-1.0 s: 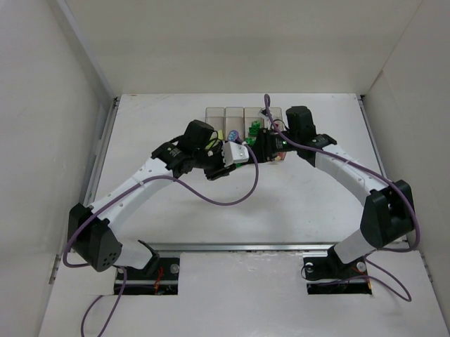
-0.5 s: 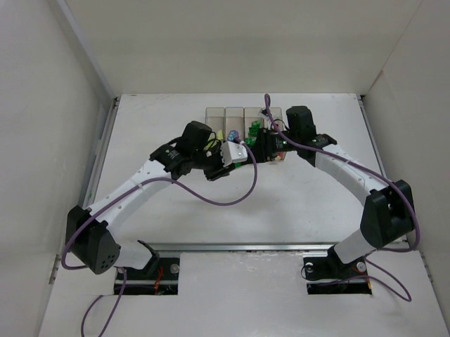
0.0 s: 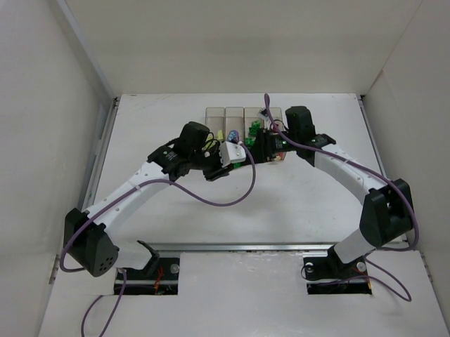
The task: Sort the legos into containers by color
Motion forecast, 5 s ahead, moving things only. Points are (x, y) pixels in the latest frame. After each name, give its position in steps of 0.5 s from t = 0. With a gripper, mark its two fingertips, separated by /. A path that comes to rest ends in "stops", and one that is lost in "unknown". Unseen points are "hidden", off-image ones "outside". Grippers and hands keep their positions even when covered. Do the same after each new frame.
green lego brick: (238, 164) (239, 166) (239, 165) (237, 163) (235, 162) (233, 163) (231, 163) (227, 159) (223, 154) (220, 149) (217, 145)
purple lego brick: hidden (247, 161) (247, 161) (246, 160) (243, 159) (243, 160) (241, 160) (240, 153) (240, 143) (240, 133) (239, 122)
robot's left gripper: (228, 165)/(229, 173) (228, 166)/(230, 175) (228, 166)/(230, 174) (228, 163)/(230, 171) (223, 164)/(225, 172) (223, 166)/(225, 174) (221, 166)/(224, 173) (223, 159)/(226, 165) (218, 153)/(222, 160) (210, 154)/(215, 160) (207, 150)/(212, 155)
robot's right gripper: (240, 163)/(243, 162) (241, 161)/(245, 160) (244, 159)/(247, 159) (244, 159)/(244, 159) (237, 157)/(238, 157) (239, 160)/(240, 160) (237, 161)/(237, 161) (241, 163)/(242, 162) (251, 161)/(252, 161) (246, 131)/(246, 131) (244, 122)/(244, 122)

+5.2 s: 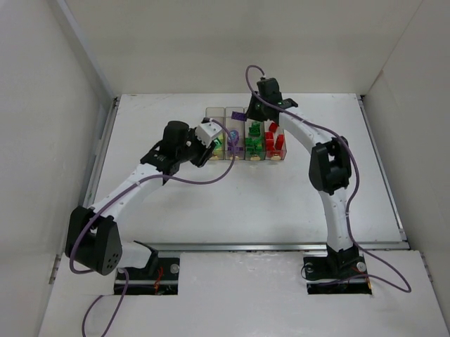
green lego brick: (216, 143) (222, 139) (244, 127) (263, 128) (261, 129) (256, 130) stops
robot's left gripper: (207, 148)/(212, 154) (209, 146)/(214, 152) (236, 129)/(240, 134) (257, 136)/(262, 140) (259, 135)/(264, 137) (256, 132)/(262, 132) (252, 129)/(265, 129) (218, 91)/(239, 97) (130, 124)/(157, 123) (125, 152)/(151, 148) (128, 154)/(154, 149)
robot's right gripper: (245, 116)/(248, 117) (241, 122)/(249, 124) (280, 107)/(290, 110) (299, 115)/(310, 119) (298, 114)/(309, 117) (297, 114)/(308, 116) (295, 112)/(307, 114) (304, 106)/(322, 111) (345, 106)/(369, 119) (354, 119)/(378, 134) (354, 123)/(377, 139)

